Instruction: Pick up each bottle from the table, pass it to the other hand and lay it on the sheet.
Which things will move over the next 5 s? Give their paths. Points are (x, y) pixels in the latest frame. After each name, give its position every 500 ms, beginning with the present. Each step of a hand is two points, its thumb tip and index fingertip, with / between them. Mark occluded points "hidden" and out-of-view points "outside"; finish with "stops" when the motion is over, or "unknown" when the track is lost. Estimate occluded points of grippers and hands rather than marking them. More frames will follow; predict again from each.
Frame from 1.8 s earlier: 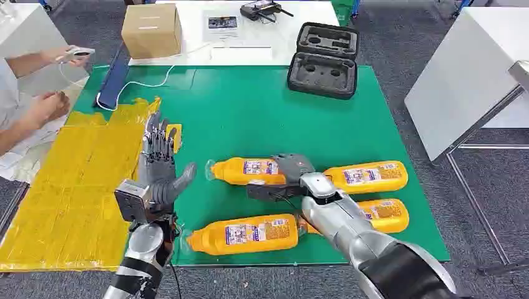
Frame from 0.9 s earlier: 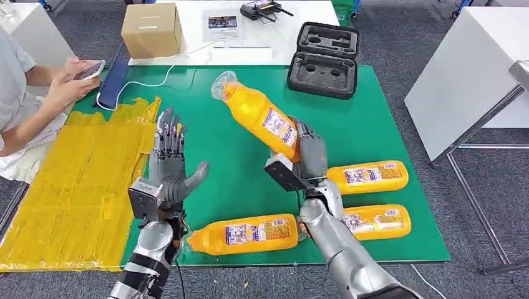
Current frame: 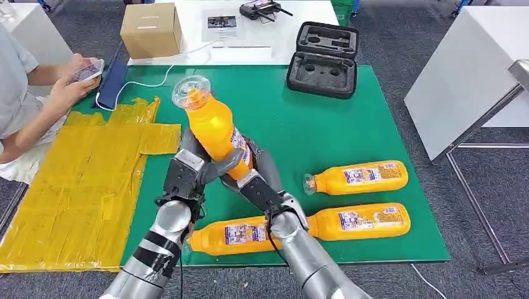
orange detergent bottle: (220, 134) (218, 133) (216, 132) (211, 125) (138, 92) (95, 94) (100, 145) (113, 176) (117, 168) (117, 175) (117, 176)
left robot hand: (241, 152)/(201, 121) (240, 150)/(203, 122) (239, 147)/(205, 122) (235, 138)/(191, 114) (163, 106)/(127, 70) (124, 104)/(94, 66) (123, 154)/(111, 119) (131, 188)/(130, 152) (134, 187)/(132, 145) (145, 187)/(142, 144) (152, 158)/(117, 114)
right robot hand: (223, 178)/(238, 136) (222, 176)/(237, 137) (220, 175)/(237, 138) (216, 170)/(239, 123) (214, 167)/(234, 111) (247, 171)/(246, 106) (246, 164)/(253, 102) (227, 162)/(253, 101) (217, 170)/(246, 104) (216, 173)/(243, 105) (207, 200)/(218, 136)

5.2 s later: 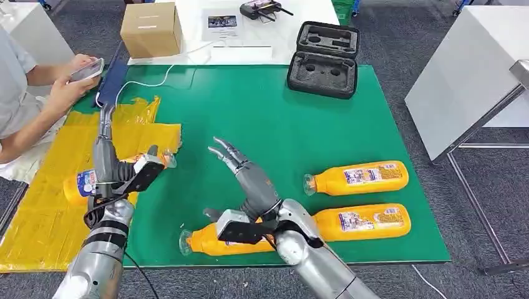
orange detergent bottle: (117, 177) (117, 177) (117, 177) (117, 177) (120, 165) (135, 108) (148, 62) (155, 58) stops
orange detergent bottle: (242, 235) (242, 236) (243, 239) (244, 248) stops
white smartphone: (87, 70) (87, 70) (87, 70) (89, 71) (89, 72) (89, 72) (88, 72) (87, 71) (88, 55) (100, 57) hidden
left robot hand: (155, 147)/(107, 102) (163, 144)/(125, 110) (173, 141)/(137, 104) (178, 133)/(143, 97) (180, 131)/(147, 97) (180, 129)/(148, 95) (180, 127)/(149, 93) (178, 123)/(147, 92) (175, 122)/(144, 93) (171, 120)/(140, 93) (168, 119)/(137, 93)
right robot hand: (204, 211)/(208, 148) (224, 226)/(200, 181) (234, 225)/(204, 185) (240, 233)/(203, 194) (235, 238)/(190, 199) (232, 245)/(180, 213) (230, 249)/(174, 223) (235, 245)/(188, 216) (235, 246)/(191, 216) (234, 248)/(186, 222) (234, 249)/(186, 226)
human hand on the left: (85, 57)/(98, 60) (84, 57)/(99, 60) (84, 56)/(99, 60) (89, 58)/(101, 60) (97, 64)/(103, 60) (96, 64)/(103, 60) (95, 63)/(102, 60) (94, 63)/(102, 59) (79, 40)/(100, 50) (94, 50)/(109, 54) (100, 59)/(111, 57)
human hand on the right: (70, 77)/(99, 78) (71, 77)/(99, 78) (71, 76)/(99, 79) (72, 79)/(96, 83) (85, 88)/(91, 96) (115, 78)/(131, 81) (139, 68)/(162, 66) (137, 58)/(156, 54) (25, 37)/(12, 24) (41, 123)/(45, 124) (48, 158)/(58, 165)

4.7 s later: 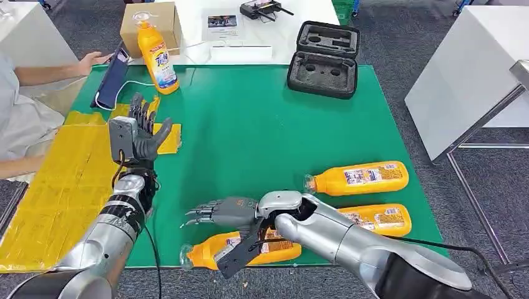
orange detergent bottle: (158, 56) (158, 56) (158, 56) (158, 56) (158, 56) (159, 58) (161, 59) (166, 53) (169, 47) (165, 46) (164, 45)
orange detergent bottle: (244, 249) (244, 249) (244, 249) (242, 248) (239, 246) (236, 237) (235, 232) (239, 216) (242, 205) (240, 208) (239, 213)
orange detergent bottle: (359, 178) (359, 178) (359, 178) (359, 178) (359, 178) (356, 177) (355, 175) (357, 170) (360, 167) stops
orange detergent bottle: (356, 222) (356, 222) (356, 222) (356, 222) (356, 222) (354, 220) (352, 217) (354, 210) (357, 207) (360, 211) (360, 212)
left robot hand: (169, 120)/(138, 93) (167, 118)/(136, 92) (164, 116)/(134, 91) (162, 116)/(130, 93) (160, 116)/(128, 94) (156, 122)/(124, 103) (152, 125)/(121, 108) (151, 129)/(120, 113) (149, 134)/(118, 119) (145, 140)/(114, 126) (145, 145)/(115, 132)
right robot hand: (234, 249)/(184, 224) (234, 249)/(188, 227) (234, 249)/(193, 230) (231, 260)/(188, 238) (230, 264)/(186, 242) (225, 263)/(181, 241) (223, 260)/(181, 237) (226, 242)/(196, 207) (227, 223)/(200, 178) (226, 213)/(192, 163) (222, 219)/(193, 166)
human hand on the left: (100, 54)/(112, 55) (100, 62)/(111, 58) (101, 70)/(109, 61) (100, 70)/(108, 62) (99, 70)/(107, 63) (100, 72)/(109, 65) (102, 73)/(111, 66) (107, 68)/(116, 60) (109, 63)/(118, 55) (106, 61)/(115, 53) (104, 60)/(113, 52)
human hand on the right: (48, 158)/(58, 164) (48, 158)/(58, 166) (48, 159)/(58, 167) (48, 159)/(58, 167) (48, 159)/(58, 167) (49, 159)/(59, 168) (51, 158)/(61, 166) (57, 150)/(67, 158) (59, 144)/(69, 152) (55, 145)/(65, 153) (53, 147)/(62, 154)

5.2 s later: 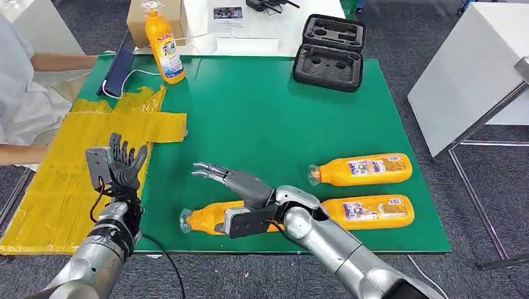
orange detergent bottle: (239, 216) (239, 208) (239, 211) (240, 208) (243, 198) (246, 190) (246, 188) (246, 187) (242, 181) (234, 171) (231, 166)
left robot hand: (145, 147)/(115, 134) (144, 147)/(114, 135) (144, 148)/(114, 135) (141, 152)/(111, 142) (139, 157)/(110, 147) (139, 158)/(111, 148) (145, 154)/(119, 143) (151, 150)/(127, 137) (159, 154)/(137, 138) (168, 164)/(150, 145) (185, 171)/(167, 150)
right robot hand: (216, 228)/(192, 173) (233, 231)/(192, 202) (240, 240)/(204, 202) (245, 227)/(215, 193) (254, 215)/(226, 182) (261, 206)/(237, 171) (261, 203)/(241, 170) (261, 200)/(244, 168) (259, 195)/(245, 162) (258, 190)/(244, 153) (251, 190)/(244, 152)

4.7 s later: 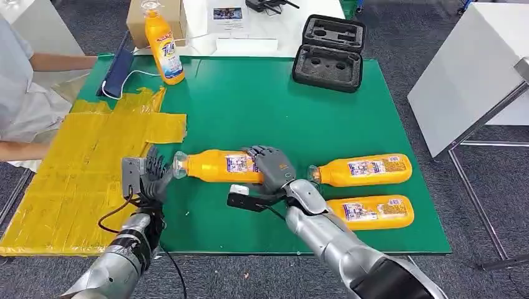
orange detergent bottle: (231, 167) (231, 166) (231, 165) (234, 165) (226, 163) (210, 160) (195, 156) (171, 157) (140, 159) (141, 171) (157, 167)
left robot hand: (172, 168)/(155, 147) (193, 174)/(175, 152) (215, 180)/(195, 156) (218, 177)/(193, 146) (218, 172)/(187, 142) (215, 166)/(178, 142) (211, 160)/(169, 142) (190, 163)/(160, 141) (156, 172)/(150, 139) (155, 188)/(162, 151) (163, 192)/(173, 152)
right robot hand: (257, 188)/(243, 149) (247, 191)/(245, 154) (236, 195)/(246, 159) (237, 196)/(248, 159) (235, 198)/(243, 158) (231, 200)/(232, 156) (226, 202)/(222, 154) (224, 194)/(223, 140) (222, 178)/(231, 116) (219, 169)/(231, 103) (218, 172)/(228, 106)

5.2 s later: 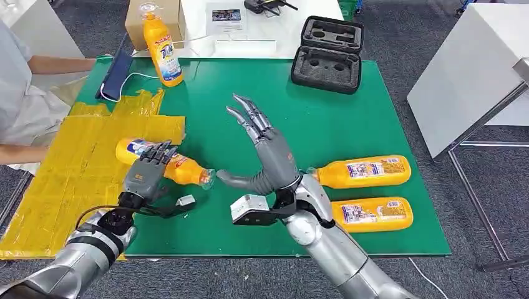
orange detergent bottle: (164, 162) (174, 146) (168, 155) (173, 151) (157, 141) (142, 130) (120, 120) (106, 102) (101, 85) (98, 80) (97, 81)
orange detergent bottle: (361, 173) (361, 173) (361, 173) (363, 173) (364, 179) (365, 185) (365, 187) (366, 186) (366, 185) stops
left robot hand: (165, 191)/(175, 147) (167, 189)/(168, 146) (160, 145)/(107, 98) (172, 151)/(134, 100) (183, 154)/(152, 105) (195, 157)/(169, 109) (200, 159)/(179, 113) (194, 158)/(172, 115) (187, 157)/(163, 118) (184, 156)/(160, 120) (183, 155)/(159, 119)
right robot hand: (217, 173)/(226, 107) (215, 173)/(225, 111) (237, 174)/(242, 117) (310, 154)/(311, 107) (326, 160)/(324, 117) (342, 165)/(337, 128) (349, 172)/(340, 135) (343, 181)/(328, 140) (346, 188)/(330, 149) (355, 188)/(344, 151) (366, 185)/(360, 150)
human hand on the right: (51, 148)/(61, 154) (51, 148)/(61, 154) (60, 115)/(66, 119) (122, 107)/(132, 114) (119, 118)/(132, 133) (116, 129)/(132, 152) (109, 134)/(132, 158) (100, 121)/(129, 136) (93, 109)/(116, 118) (90, 106)/(109, 113) (90, 106)/(111, 114)

